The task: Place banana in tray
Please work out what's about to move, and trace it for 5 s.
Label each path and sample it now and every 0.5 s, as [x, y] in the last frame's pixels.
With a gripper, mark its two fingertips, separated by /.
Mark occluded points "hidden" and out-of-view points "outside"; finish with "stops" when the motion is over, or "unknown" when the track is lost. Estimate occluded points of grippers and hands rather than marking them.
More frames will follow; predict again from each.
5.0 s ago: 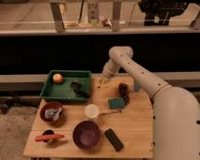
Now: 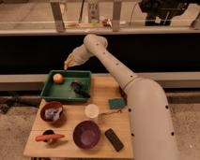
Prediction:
robot's right gripper: [67, 64]/[67, 63] [67, 64]/[67, 63] [67, 64]/[66, 63] [67, 64]/[66, 63] [67, 65]/[66, 63] [67, 65]/[66, 62] [67, 64]/[66, 62] [67, 64]/[66, 62] [67, 65]/[65, 62] [66, 64]/[65, 62] [68, 67]/[64, 60]

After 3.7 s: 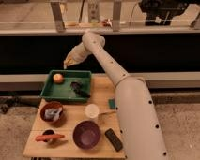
small yellow banana: [65, 65] [65, 65] [65, 65] [65, 66] [66, 67] [78, 79] stops
robot's right gripper: [67, 65]/[65, 62] [67, 64]/[65, 62] [66, 65]/[65, 62] [69, 69]/[63, 58] [71, 72]/[62, 54] stops

